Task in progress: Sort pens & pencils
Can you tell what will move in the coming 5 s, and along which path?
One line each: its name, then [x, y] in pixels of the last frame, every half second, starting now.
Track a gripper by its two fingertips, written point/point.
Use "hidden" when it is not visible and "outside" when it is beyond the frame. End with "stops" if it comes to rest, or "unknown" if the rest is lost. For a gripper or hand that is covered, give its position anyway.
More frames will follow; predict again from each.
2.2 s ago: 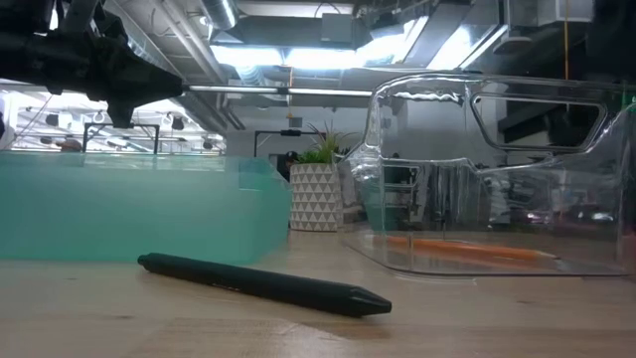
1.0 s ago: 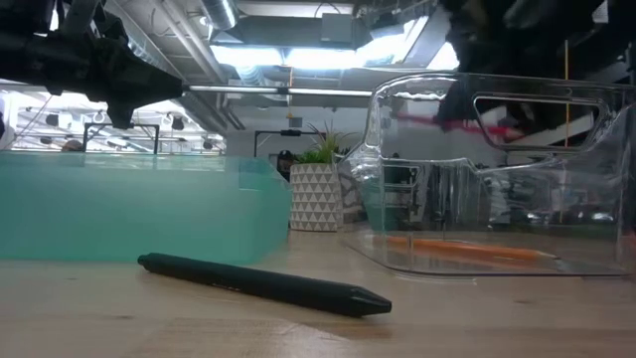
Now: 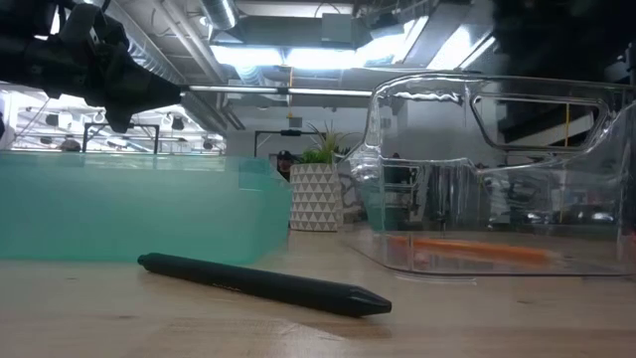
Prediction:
robot's right gripper: [502, 94]/[516, 110] outside outside outside outside outside outside outside outside outside outside

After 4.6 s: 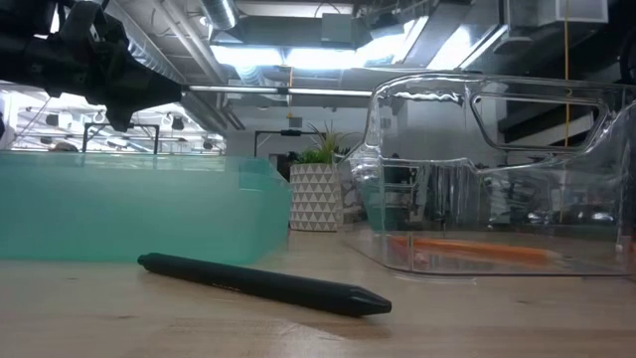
red pencil: [403, 249] [403, 249] [403, 249] [403, 249] [403, 249] [403, 249] [403, 249] [390, 247] stops
orange pencil: hidden [628, 251] [621, 248] [608, 216] [577, 127] [532, 60] [501, 57] [465, 218] [453, 249] stops
robot's right gripper: outside outside outside outside [560, 100]/[561, 101] [524, 36]/[525, 38] [480, 42]/[480, 43] [452, 99]/[452, 99] [466, 73]/[466, 75] outside outside

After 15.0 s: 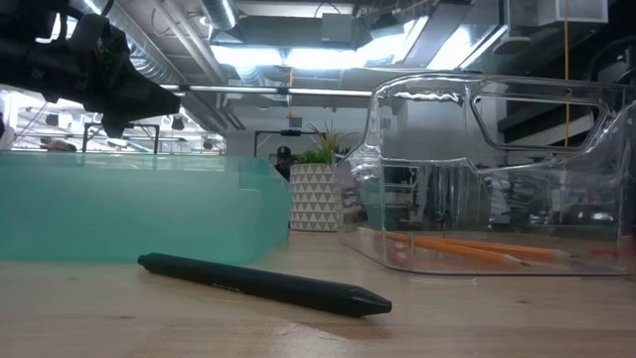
red pencil: [614, 253] [596, 217] [580, 246] stops
robot's right gripper: outside outside outside [625, 179]/[634, 187] outside outside outside outside outside outside outside

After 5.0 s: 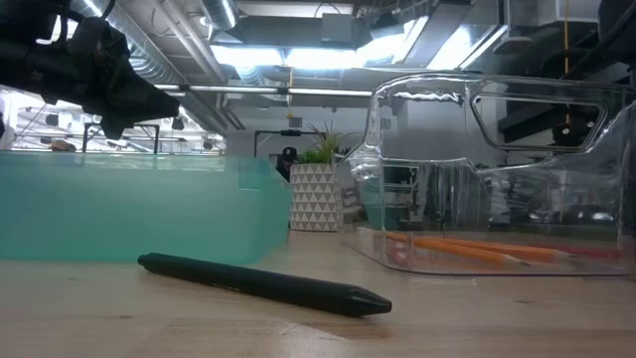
red pencil: [579, 249] [588, 246] [597, 244] [597, 244] [597, 244] [597, 244] [597, 244] [595, 244] [586, 244] [573, 245] [564, 246]
robot's right gripper: outside outside [603, 150]/[604, 150] [585, 171]/[609, 166] [582, 224]/[612, 219] [587, 242]/[619, 239] [610, 242]/outside [604, 246]/[618, 245] [603, 245]/[606, 245] [570, 212]/[570, 212] [553, 184]/[554, 184]

